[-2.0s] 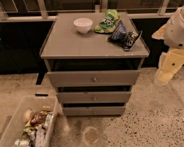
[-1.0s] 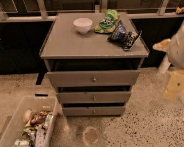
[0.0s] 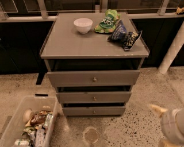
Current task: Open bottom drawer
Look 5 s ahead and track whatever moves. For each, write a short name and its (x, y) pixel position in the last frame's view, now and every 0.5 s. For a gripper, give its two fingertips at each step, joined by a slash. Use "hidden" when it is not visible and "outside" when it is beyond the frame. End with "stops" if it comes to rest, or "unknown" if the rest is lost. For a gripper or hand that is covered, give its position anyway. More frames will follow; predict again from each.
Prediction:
robot gripper: (148, 105)/(159, 146) (142, 124)/(150, 146) outside outside outside (122, 138)/(125, 146) (119, 128)/(122, 146) (120, 128)/(122, 146) (121, 126)/(123, 146) (117, 125)/(119, 146) (112, 125)/(113, 146)

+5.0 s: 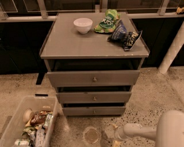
robot gripper: (112, 125)/(113, 146) (112, 121)/(110, 143) (112, 119)/(109, 142) (112, 114)/(110, 138) (113, 112)/(111, 135) (112, 110)/(110, 133) (111, 107)/(108, 129) (110, 103)/(107, 123) (109, 103)/(106, 121) (109, 103)/(106, 118) (109, 104)/(106, 114)

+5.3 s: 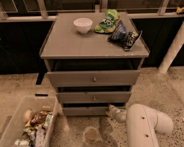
robot gripper: (108, 104)/(106, 112) (108, 104)/(106, 112) (109, 105)/(106, 113) (109, 106)/(106, 113) (109, 106)/(106, 114) (108, 107)/(106, 115) (108, 107)/(106, 115) (108, 108)/(106, 116) (108, 110)/(106, 117) (108, 110)/(106, 118) (108, 111)/(106, 119)

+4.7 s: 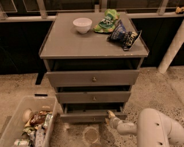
robot gripper: (108, 111)/(106, 119) (108, 111)/(106, 119) (108, 112)/(106, 120) (108, 112)/(106, 120) (108, 113)/(106, 120) (108, 113)/(106, 121) (108, 113)/(106, 121) (108, 115)/(105, 123) (107, 116)/(104, 124) (108, 116)/(105, 124) (108, 118)/(105, 126)

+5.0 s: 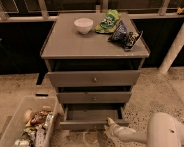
robot gripper: (108, 118)/(105, 126) (107, 118)/(104, 126) (107, 119)/(104, 126) (107, 119)/(104, 127) (106, 120)/(103, 127) (106, 120)/(103, 128) (105, 121)/(103, 129) (105, 122)/(102, 130) stops

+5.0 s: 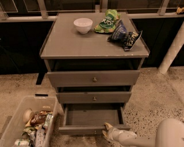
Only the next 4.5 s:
gray wooden drawer with knob: (95, 119) (95, 120) (94, 120) (94, 121) (94, 121) (95, 121) (95, 122) (95, 122) (94, 123) (95, 124)
robot gripper: (105, 123)/(102, 131) (105, 123)/(102, 131) (104, 124)/(102, 132) (103, 125)/(101, 133) (103, 126)/(101, 134) (103, 126)/(101, 134) (103, 127)/(101, 136) (104, 129)/(102, 137) (103, 131)/(101, 139) (103, 132)/(101, 140)

